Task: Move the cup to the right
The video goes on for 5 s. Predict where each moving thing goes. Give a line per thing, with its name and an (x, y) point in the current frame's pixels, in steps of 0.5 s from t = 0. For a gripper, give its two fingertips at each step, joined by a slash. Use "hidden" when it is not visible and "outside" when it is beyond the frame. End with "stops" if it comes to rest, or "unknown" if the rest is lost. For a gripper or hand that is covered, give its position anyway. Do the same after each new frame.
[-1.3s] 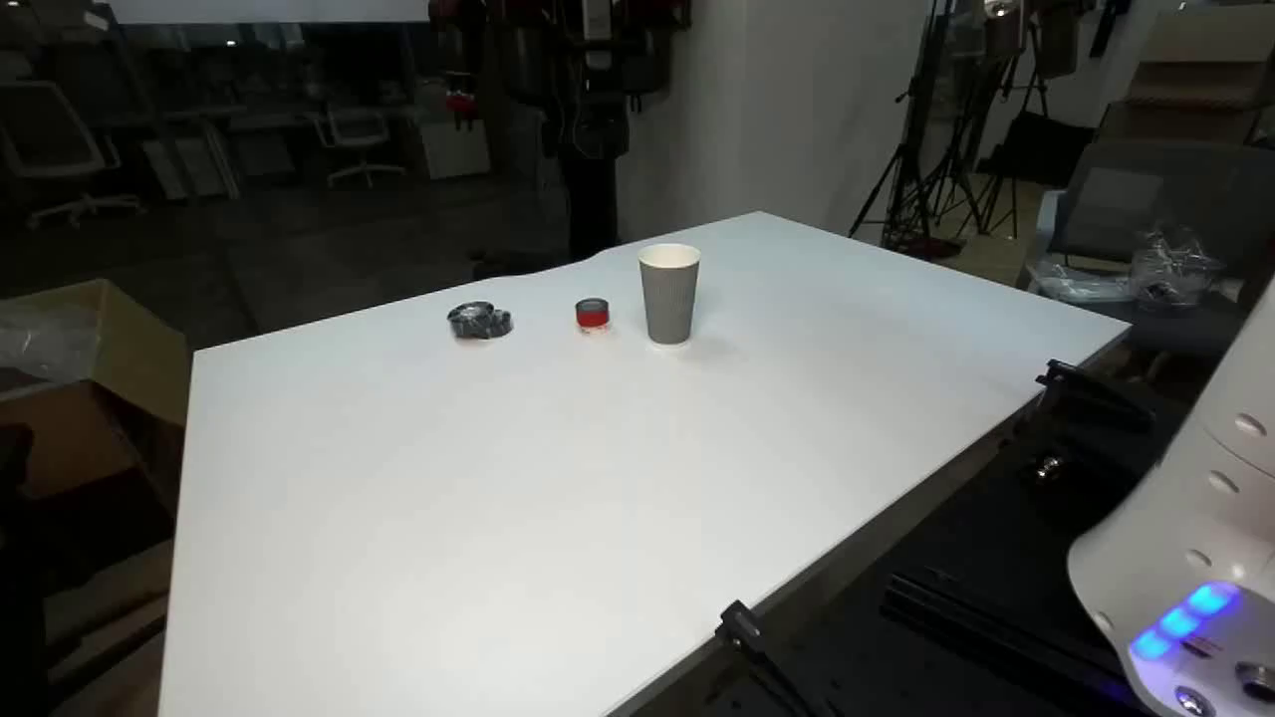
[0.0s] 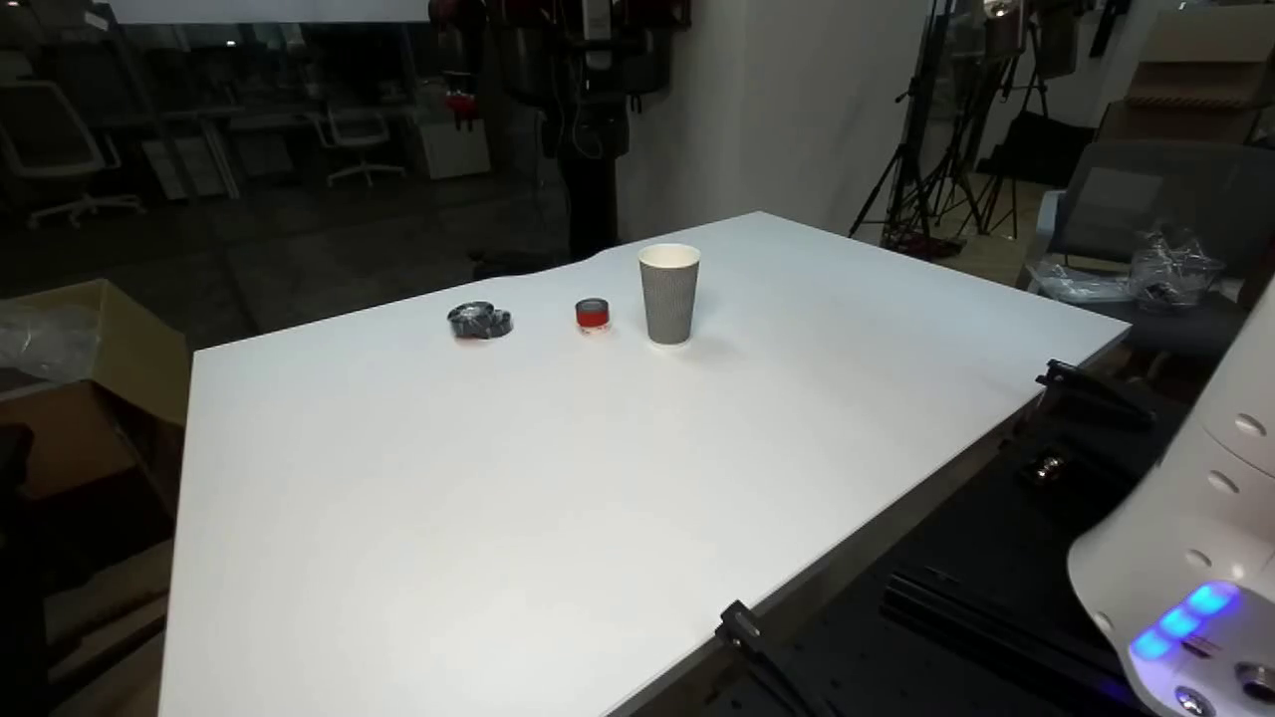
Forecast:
gripper: (1049, 75)/(1002, 59) (962, 75)/(907, 71) (898, 87)/(840, 89) (880, 94)/(821, 95) (822, 167)/(764, 168) (799, 191)/(742, 196) (767, 193)/(709, 197) (736, 223)/(679, 227) (727, 242)/(671, 246) (720, 257)/(669, 262) (701, 270)/(680, 272)

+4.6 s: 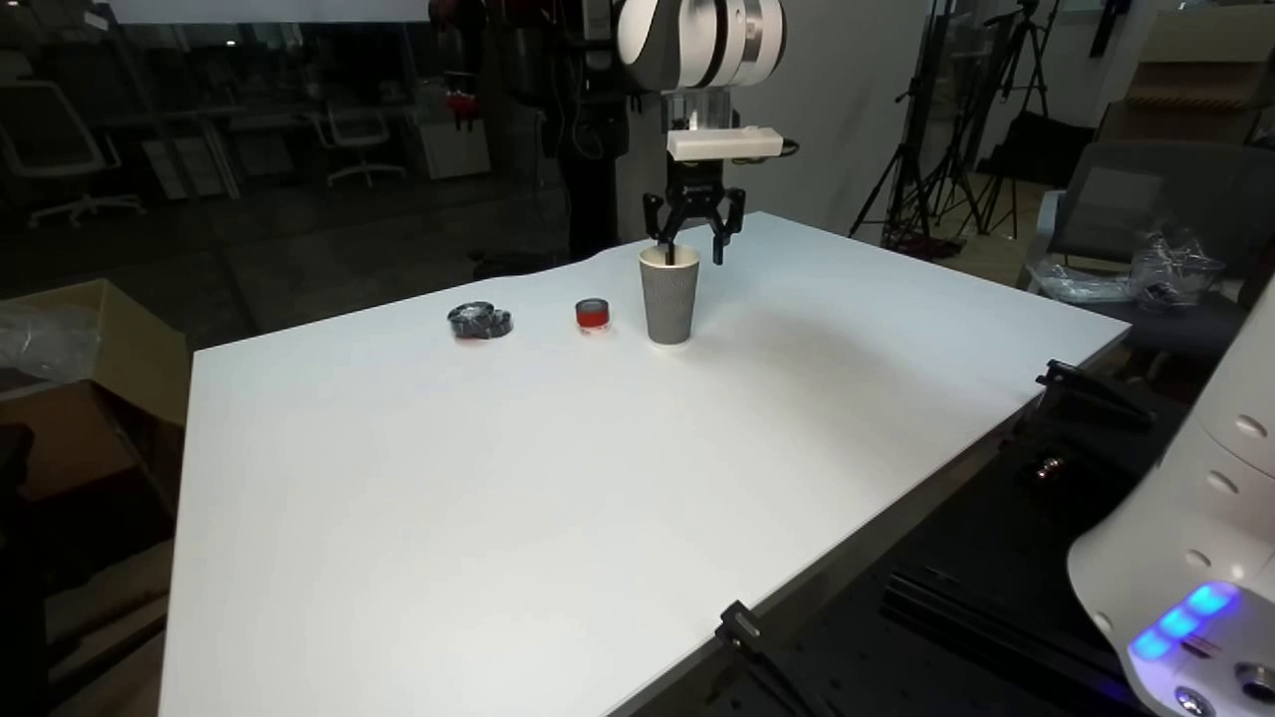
gray paper cup: (669, 293) (669, 293) (661, 291) (693, 251) (741, 225) (803, 242) (811, 279) stops
gripper: (716, 261)/(671, 265) (697, 271)/(682, 273) (686, 268)/(684, 268) (704, 232)/(702, 232) (775, 202)/(773, 201) (839, 226)/(837, 225) (842, 262)/(840, 261) (836, 266)/(834, 265) (834, 264)/(828, 263) (852, 278)/(815, 274) (849, 246)/(791, 239)

